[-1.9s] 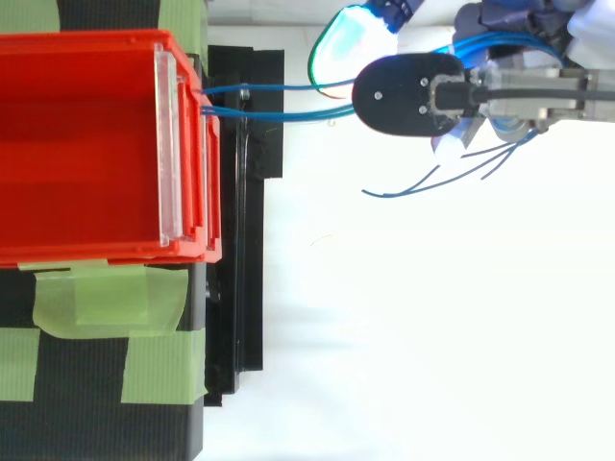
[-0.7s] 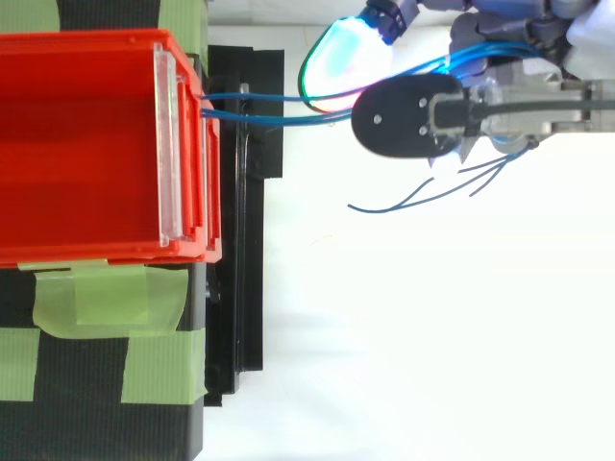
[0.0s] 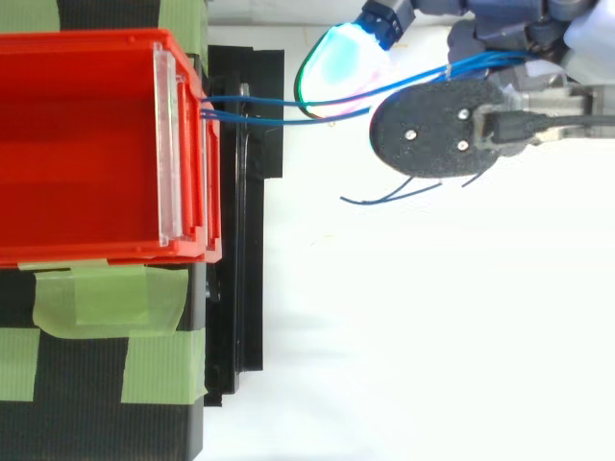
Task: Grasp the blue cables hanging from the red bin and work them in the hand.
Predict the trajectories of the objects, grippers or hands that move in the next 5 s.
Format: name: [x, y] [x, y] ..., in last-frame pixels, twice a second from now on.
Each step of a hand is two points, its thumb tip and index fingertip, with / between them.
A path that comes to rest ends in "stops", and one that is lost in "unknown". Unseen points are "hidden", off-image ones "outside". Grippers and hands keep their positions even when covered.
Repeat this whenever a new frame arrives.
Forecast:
blue cable bundle: [402, 112] [404, 114] [406, 115] [409, 117] [409, 117] [408, 119] [408, 118] [409, 118] [409, 119] [408, 124] [406, 128]
robot hand with tactile fingertips: [385, 133]/[318, 100] [382, 128]/[319, 101] [378, 124]/[320, 102] [369, 123]/[320, 104] [363, 125]/[320, 105] [362, 134]/[320, 106] [361, 134]/[320, 106] [365, 131]/[319, 105] [366, 130]/[320, 105] [363, 138]/[319, 112] [360, 144]/[318, 119]

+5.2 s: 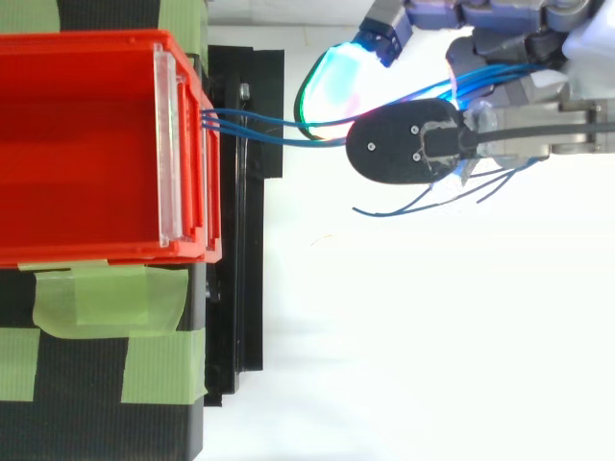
blue cable bundle: [406, 129] [404, 138] [406, 144] [409, 147] [412, 162] [415, 179] stops
robot hand with tactile fingertips: [360, 145]/[318, 121] [362, 152]/[317, 131] [369, 147]/[317, 137] [372, 139]/[321, 142] [385, 142]/[339, 163] [402, 146]/[361, 188] [392, 149]/[359, 189] [421, 157]/[363, 189] [450, 165]/[366, 189] [417, 176]/[370, 194] [384, 186]/[373, 198]

